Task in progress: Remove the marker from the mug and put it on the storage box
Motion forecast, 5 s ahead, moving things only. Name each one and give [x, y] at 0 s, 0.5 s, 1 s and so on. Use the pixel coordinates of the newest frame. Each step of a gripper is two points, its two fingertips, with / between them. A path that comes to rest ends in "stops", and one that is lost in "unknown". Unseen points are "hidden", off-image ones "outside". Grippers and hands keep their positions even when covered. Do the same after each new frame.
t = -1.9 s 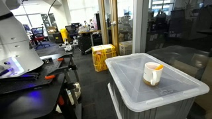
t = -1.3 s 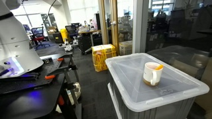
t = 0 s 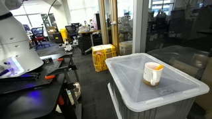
gripper: outside outside [137, 0]/[130, 5] [143, 14]/[136, 16] [145, 28]/[138, 27] [145, 41]/[138, 38] [144, 47]/[139, 43] [144, 48]/[139, 44] [149, 54]/[143, 49] [154, 59]/[147, 54] [157, 62]/[151, 57]

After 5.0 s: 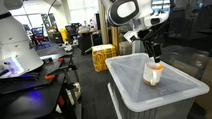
orange marker: [154, 71] [154, 71] [154, 71] [154, 71] [154, 71] [155, 71] [155, 71] [154, 70] [153, 69] [154, 64] [155, 59]
gripper: [157, 62]/[151, 57] [159, 64]/[153, 60] [158, 67]/[154, 63] [158, 68]/[154, 64] [159, 69]/[155, 65] [160, 69]/[157, 66] [159, 69]/[158, 68] [158, 69]/[157, 67] [157, 67]/[156, 66] [157, 62]/[156, 61] [159, 55]/[157, 54]

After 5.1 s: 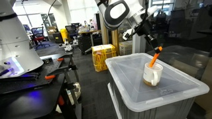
orange marker: [156, 57] [153, 51] [149, 46] [144, 46] [150, 48] [153, 51] [153, 53] [155, 59] [157, 67] stops
gripper: [159, 53]/[157, 52] [156, 46]/[155, 46] [152, 42]/[151, 41] [146, 42]/[145, 42] [154, 45]/[152, 44] [156, 49]/[155, 48] [156, 51]/[155, 50] [157, 51]/[155, 51] [160, 51]/[154, 50] [163, 50]/[155, 48] [164, 50]/[156, 48]

